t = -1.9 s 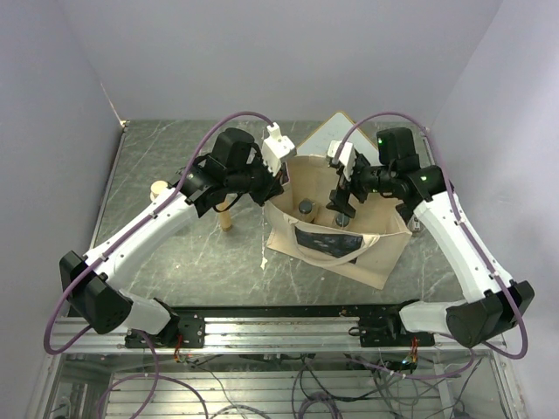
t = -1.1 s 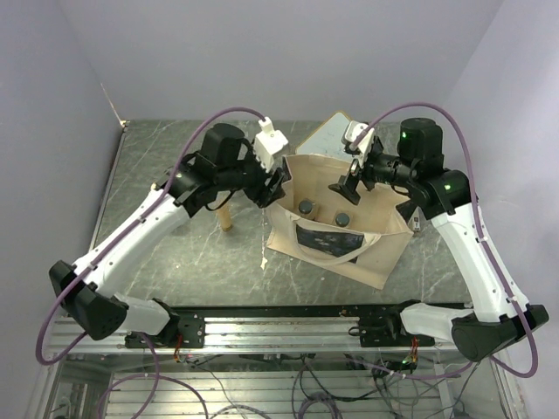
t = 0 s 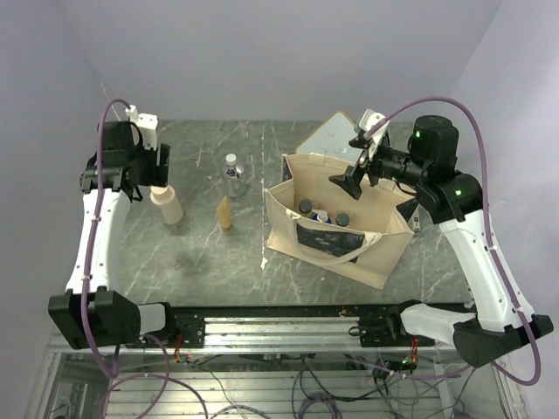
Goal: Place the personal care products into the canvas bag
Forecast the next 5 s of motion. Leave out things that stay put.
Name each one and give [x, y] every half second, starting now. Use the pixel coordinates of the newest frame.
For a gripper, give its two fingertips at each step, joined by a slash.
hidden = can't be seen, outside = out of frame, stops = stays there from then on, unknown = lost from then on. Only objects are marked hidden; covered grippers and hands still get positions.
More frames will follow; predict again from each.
cream plastic bottle: [167, 203] [167, 203] [169, 205] [191, 227] [229, 258] [242, 260] stops
robot's left gripper: [139, 170]/[166, 175] [149, 188]/[171, 194] [155, 190]/[169, 194] [184, 210]/[195, 220] [228, 239]/[231, 254] [237, 241]/[240, 256] [220, 219]/[231, 244] [142, 175]/[173, 179] [141, 175]/[171, 178] [145, 177]/[175, 180] [147, 176]/[176, 181]
robot's right gripper: [330, 177]/[349, 143] [332, 180]/[350, 145] [331, 181]/[349, 146] [328, 185]/[344, 150] [322, 197]/[332, 161] [304, 213]/[307, 175] [296, 215]/[296, 176] [255, 249]/[246, 210] [243, 265]/[237, 232] [240, 269]/[236, 242] [239, 265]/[236, 244]

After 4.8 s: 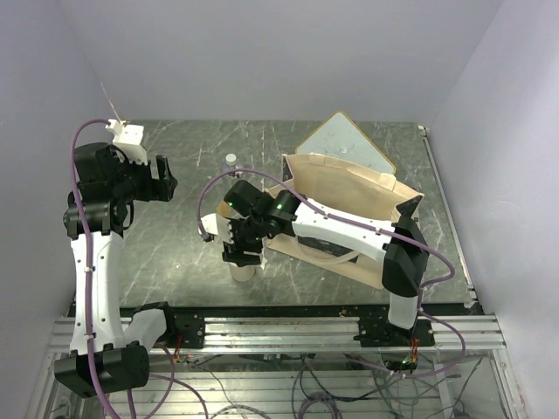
cream plastic bottle: [241, 261] [241, 261] [241, 261] [242, 262] [240, 251] [247, 218] [287, 195] [344, 182] [371, 185] [371, 201] [369, 212]
robot's left gripper: [147, 177]/[176, 181] [146, 176]/[176, 181] [146, 176]/[176, 181] [145, 176]/[176, 181] [145, 174]/[175, 180] [165, 172]/[193, 181] [200, 168]/[222, 183] [250, 162]/[267, 184] [281, 172]/[295, 191] [287, 179]/[293, 187] [291, 183]/[291, 183]
robot's right gripper: [239, 265]/[236, 245] [238, 262]/[236, 244] [238, 260]/[236, 244] [238, 260]/[235, 244] [240, 253]/[236, 236] [244, 218]/[241, 196] [299, 173]/[304, 150] [351, 163]/[362, 143] [368, 174]/[378, 158] [365, 191]/[374, 176] [364, 204]/[371, 190]

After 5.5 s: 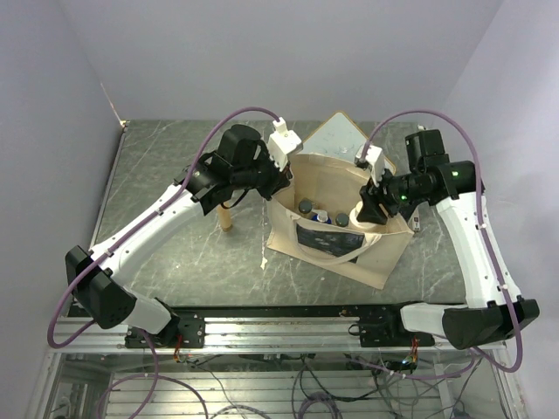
robot's left gripper: [291, 184]/[291, 184] [291, 184]/[291, 184] [284, 172]/[293, 185] [295, 179]/[300, 206] [329, 225]/[323, 253] [356, 249]/[356, 249] [354, 243]/[354, 243] [352, 245]/[352, 245] [350, 252]/[350, 252] stops
robot's right gripper: [359, 217]/[365, 204] [355, 224]/[360, 210] [351, 226]/[356, 213] [352, 222]/[359, 209] [355, 220]/[363, 208] [353, 224]/[360, 211] [358, 232]/[365, 219] [357, 243]/[363, 230] stops

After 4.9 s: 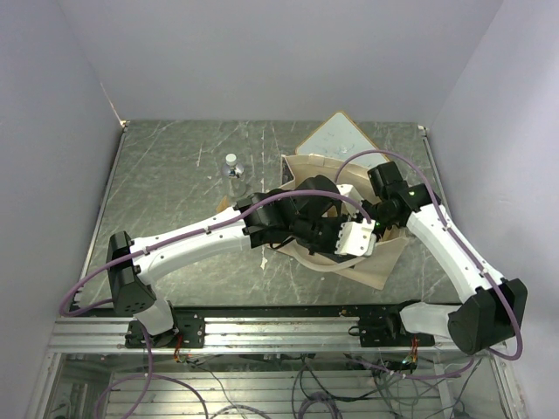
silver bottle with white cap: [233, 176] [233, 176] [233, 176] [233, 176] [233, 176] [233, 176] [233, 176] [236, 179] [237, 204] [240, 234] [245, 261]
robot's left gripper: [348, 249]/[348, 249] [348, 250]/[348, 250] [349, 245]/[347, 253] [326, 179]/[328, 211] [221, 114]/[245, 129] [220, 148]/[239, 159] [230, 157]/[239, 163] [235, 160]/[242, 164] [251, 186]/[257, 193] [241, 215]/[245, 224] [249, 248]/[249, 258]
robot's right gripper: [356, 245]/[362, 230] [353, 241]/[363, 217] [350, 207]/[363, 179] [346, 179]/[363, 151] [347, 175]/[366, 149] [350, 180]/[369, 153] [349, 183]/[367, 157] [349, 184]/[367, 157] [349, 187]/[367, 160] [335, 187]/[347, 156] [297, 198]/[300, 166]

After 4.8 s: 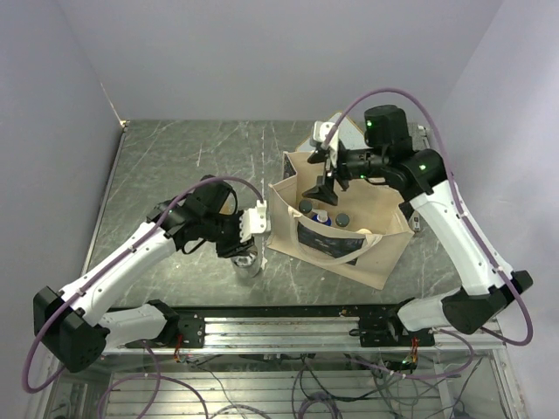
silver bottle with white cap: [245, 259] [245, 264] [245, 264] [245, 264] [245, 264] [245, 264] [245, 264] [245, 257] [255, 225] [309, 183] [364, 179]
robot's left gripper: [249, 243]/[250, 253] [251, 246]/[250, 261] [227, 205]/[237, 235] [150, 162]/[182, 171] [147, 161]/[179, 169] [148, 161]/[181, 170] [152, 162]/[184, 172] [158, 162]/[188, 175] [169, 156]/[196, 171] [206, 159]/[228, 177] [265, 150]/[282, 174]
robot's right gripper: [303, 194]/[307, 162] [293, 201]/[294, 168] [281, 206]/[280, 173] [247, 256]/[235, 226] [246, 266]/[236, 242] [244, 264]/[237, 247] [242, 262]/[237, 250] [242, 258]/[239, 249] [249, 219]/[247, 206] [311, 173]/[314, 159] [365, 166]/[371, 154]

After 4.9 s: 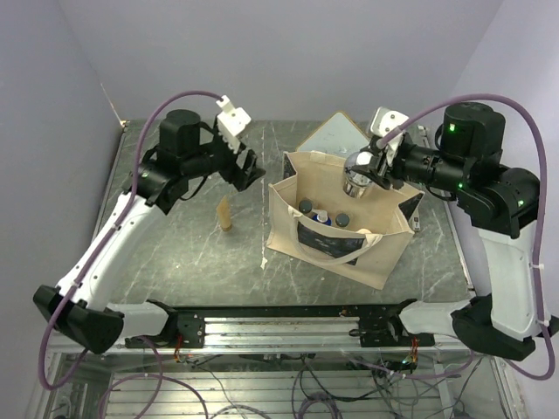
silver bottle with white cap: [359, 174] [381, 194] [387, 201] [391, 205] [391, 211] [392, 217] [396, 216] [398, 218] [395, 225] stops
robot's left gripper: [247, 149]/[265, 172] [311, 158]/[323, 184] [369, 191]/[374, 213] [386, 208]/[389, 224] [386, 214]/[389, 231] [382, 212]/[382, 235] [390, 207]/[392, 228] [393, 211]/[395, 227] [387, 220]/[388, 234] [374, 222]/[375, 243] [366, 199]/[366, 227]
robot's right gripper: [354, 164]/[360, 151] [378, 180]/[384, 170] [385, 185]/[392, 176] [389, 190]/[396, 180] [394, 202]/[402, 194] [394, 207]/[402, 200] [398, 205]/[406, 198] [398, 207]/[406, 201] [393, 215]/[402, 209] [393, 218]/[400, 211] [392, 222]/[398, 215]

